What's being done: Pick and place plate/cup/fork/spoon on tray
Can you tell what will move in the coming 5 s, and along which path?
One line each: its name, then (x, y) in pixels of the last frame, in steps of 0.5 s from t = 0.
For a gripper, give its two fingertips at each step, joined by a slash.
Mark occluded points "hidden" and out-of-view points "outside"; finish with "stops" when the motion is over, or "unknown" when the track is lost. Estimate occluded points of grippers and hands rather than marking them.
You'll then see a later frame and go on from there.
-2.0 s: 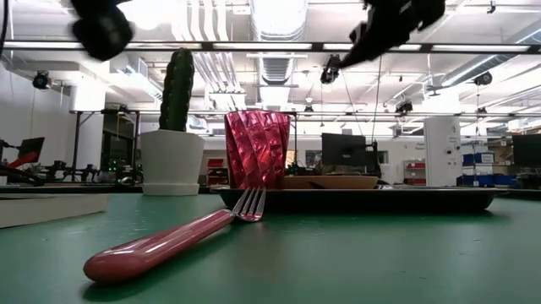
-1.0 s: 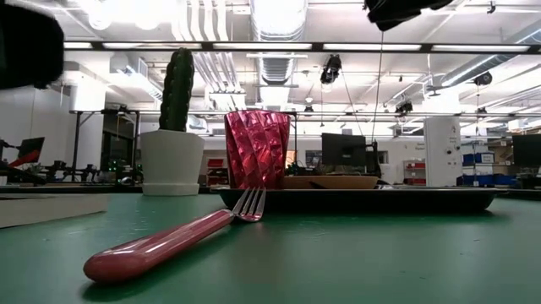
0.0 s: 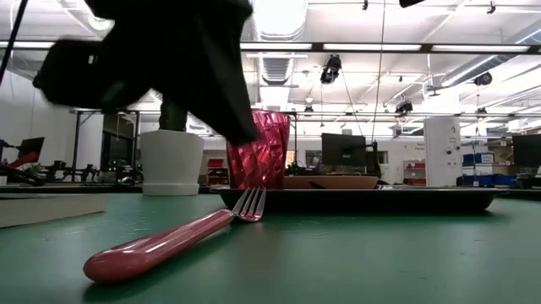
fork with red handle: (173, 240) (173, 240) (173, 240) (143, 225) (218, 50) hidden hidden hidden hidden hidden (463, 15)
left gripper: (254, 139)/(238, 142) (243, 169)/(217, 173) (241, 211)/(202, 213) (228, 214)/(204, 210) outside outside outside outside outside outside outside
right gripper: (403, 6)/(400, 2) (407, 5)/(403, 1) (408, 6)/(405, 1) (391, 7)/(389, 2) outside outside outside outside outside outside (461, 17)/(452, 10)

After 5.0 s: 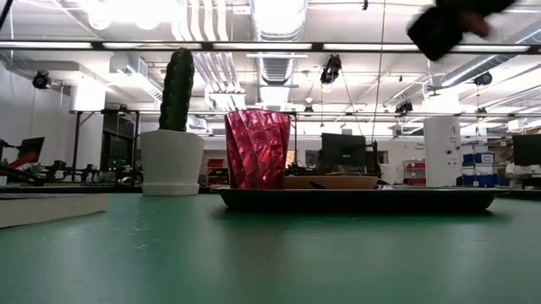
fork with red handle: (463, 15) (456, 57) (448, 63) (444, 63) (440, 62) (435, 62) (409, 82) (394, 99) (401, 89) (410, 81) (429, 80)
left gripper: outside outside (327, 5)/(325, 0) (332, 14)/(331, 8) (337, 23)/(336, 17) (341, 31)/(342, 25) (332, 44)/(333, 38) (330, 51)/(331, 45) (332, 49)/(333, 43) (337, 45)/(338, 39) (327, 35)/(341, 19)
right gripper: (461, 17)/(452, 10) (507, 78)/(495, 61) (502, 88)/(490, 66) (478, 86)/(460, 70) (453, 84)/(430, 75) (429, 83)/(400, 79) (377, 58)/(372, 53) (372, 95)/(367, 89) (360, 89)/(355, 85) (369, 88)/(363, 84) (394, 100)/(388, 96)

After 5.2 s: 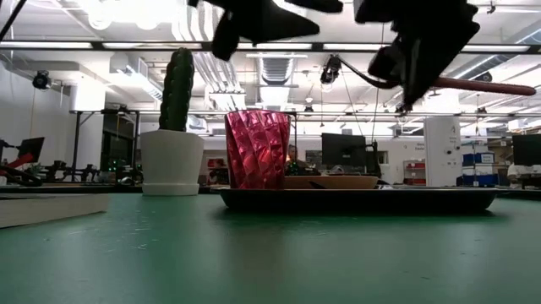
fork with red handle: (440, 82) (420, 127) (401, 173) (394, 191) (396, 191) (397, 192) (406, 167) (395, 104) (374, 36) (364, 34) (353, 32)
right gripper: (408, 109)/(403, 104) (395, 146)/(388, 143) (382, 184)/(372, 181) (382, 198)/(371, 197) (391, 198)/(379, 196) (401, 198)/(387, 196) (411, 173)/(402, 171) (400, 110)/(395, 104) (377, 41)/(372, 32) (361, 41)/(356, 34) (345, 41)/(340, 35)

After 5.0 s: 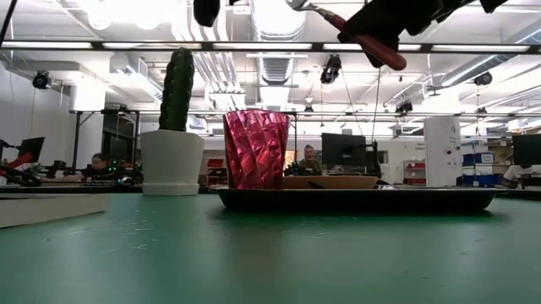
fork with red handle: (353, 32) (329, 46) (314, 54) (312, 56) (312, 58) (323, 50) (347, 90) (374, 142) (396, 186) (396, 193) (396, 193)
right gripper: (345, 41)/(340, 35) (329, 30)/(329, 17) (316, 28)/(315, 11) (300, 38)/(296, 26) (285, 47)/(280, 40) (293, 45)/(288, 38) (322, 89)/(317, 83) (355, 145)/(349, 141) (382, 192)/(374, 190) (376, 191)/(368, 189) (363, 149)/(359, 146)

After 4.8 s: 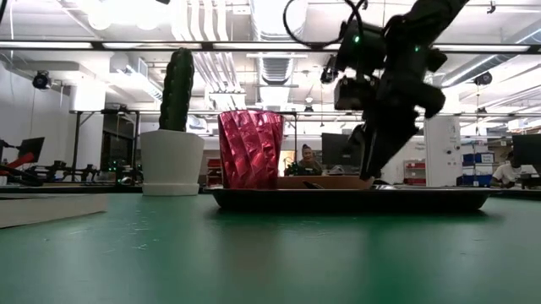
left gripper: outside (160, 57)/(161, 52) (128, 73)/(127, 68) (123, 65)/(122, 60) (128, 74)/(127, 70) (129, 78)/(128, 73) (129, 90)/(129, 86) (128, 106)/(129, 101) (127, 125)/(127, 120) (126, 144)/(127, 140) (123, 158)/(124, 153)
right gripper: (367, 180)/(361, 177) (357, 103)/(355, 100) (380, 88)/(379, 84) (399, 91)/(398, 87) (416, 84)/(416, 80) (429, 63)/(429, 59) (432, 62)/(432, 57) (426, 69)/(426, 65) (426, 70)/(426, 66) (425, 71)/(425, 67) (426, 78)/(426, 73)

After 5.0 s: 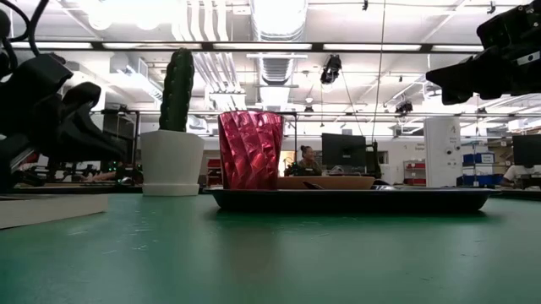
left gripper: (123, 158)/(124, 153) (123, 160)/(124, 155) (126, 139)/(127, 134) (128, 98)/(127, 94) (128, 64)/(127, 59) (129, 52)/(128, 47) (134, 62)/(133, 57) (140, 76)/(139, 72) (135, 71)/(134, 67) (136, 64)/(135, 60) (137, 66)/(136, 61)

